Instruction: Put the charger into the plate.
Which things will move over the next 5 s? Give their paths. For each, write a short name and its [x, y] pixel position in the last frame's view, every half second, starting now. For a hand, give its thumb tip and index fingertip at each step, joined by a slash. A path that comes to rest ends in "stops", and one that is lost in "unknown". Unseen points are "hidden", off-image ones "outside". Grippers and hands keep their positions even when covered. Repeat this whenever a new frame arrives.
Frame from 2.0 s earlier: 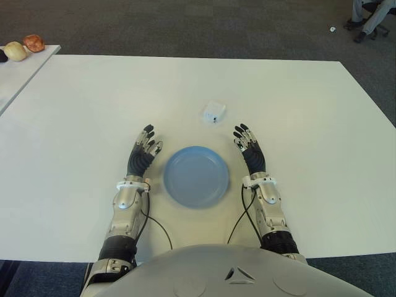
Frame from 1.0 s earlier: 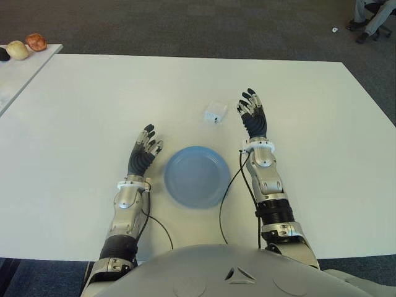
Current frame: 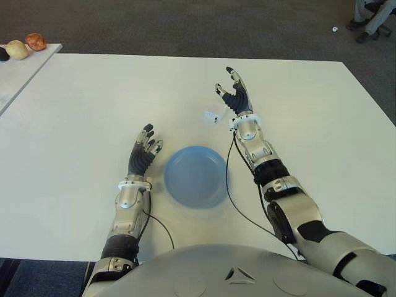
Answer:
white charger: [215, 113] [215, 113] [215, 113] [215, 113] [215, 114] [216, 114] [217, 114] [223, 114] [226, 117] [227, 121] [228, 124]
right robot hand: [217, 85]/[227, 68] [193, 109]/[202, 84] [194, 122]/[197, 97] [192, 127]/[195, 105] [194, 129]/[195, 108] [194, 127]/[196, 108] [196, 123]/[199, 105] [204, 113]/[208, 99] [210, 111]/[213, 98] [212, 116]/[214, 103] [214, 120]/[215, 108]

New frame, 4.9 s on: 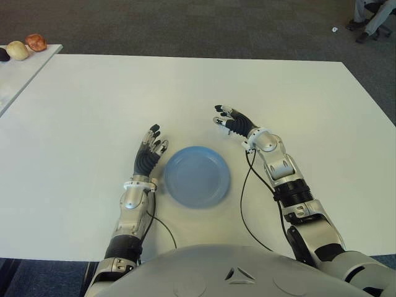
right robot hand: [213, 119]/[215, 107] [217, 124]/[218, 111] [221, 127]/[223, 113] [226, 126]/[229, 109] [226, 118]/[233, 97] [219, 111]/[226, 92] [213, 118]/[217, 101] [209, 124]/[212, 108] [209, 126]/[211, 110] [212, 128]/[213, 113] [215, 127]/[217, 111]

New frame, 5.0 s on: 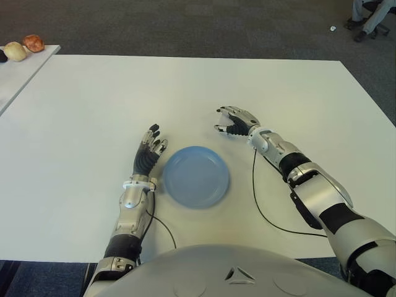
white charger: [228, 124] [228, 124] [228, 124] [228, 124] [227, 125] [225, 125] [224, 125] [221, 126] [217, 127] [214, 128] [214, 128]
right robot hand: [215, 127]/[217, 111] [219, 124]/[222, 108] [221, 124]/[225, 109] [222, 126]/[225, 111] [220, 128]/[223, 112] [217, 129]/[219, 113] [215, 130]/[216, 114] [212, 131]/[213, 115] [209, 133]/[209, 116] [206, 134]/[206, 117] [206, 137]/[206, 118]

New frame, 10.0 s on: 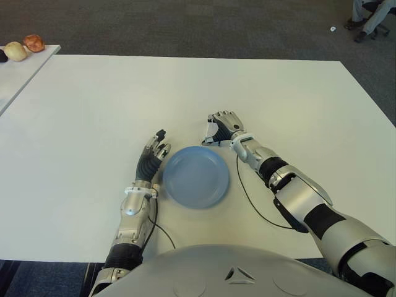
white charger: [217, 132] [213, 121] [209, 109] [204, 108] [201, 121] [200, 131] [200, 133] [199, 153] [194, 178] stops
left robot hand: [169, 145]/[165, 132] [169, 144]/[164, 131] [169, 144]/[164, 130] [169, 143]/[163, 129] [168, 142]/[161, 128] [167, 140]/[160, 127] stops
right robot hand: [202, 144]/[209, 120] [196, 134]/[205, 107] [191, 124]/[201, 93] [185, 126]/[194, 90] [183, 140]/[189, 103] [183, 150]/[187, 114] [184, 152]/[187, 116] [189, 158]/[176, 111] [191, 153]/[176, 106] [192, 144]/[178, 99] [186, 101]/[186, 61]

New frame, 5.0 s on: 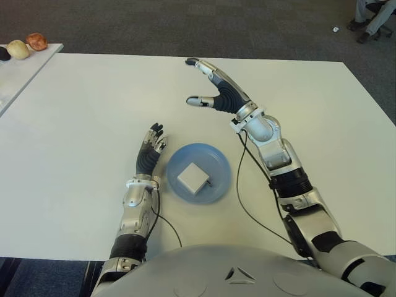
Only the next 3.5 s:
right robot hand: [186, 101]/[186, 61] [217, 91]/[236, 58] [212, 106]/[230, 80] [215, 117]/[229, 94] [218, 127]/[228, 109] [220, 134]/[228, 120] [222, 132]/[230, 118] [224, 129]/[233, 116]

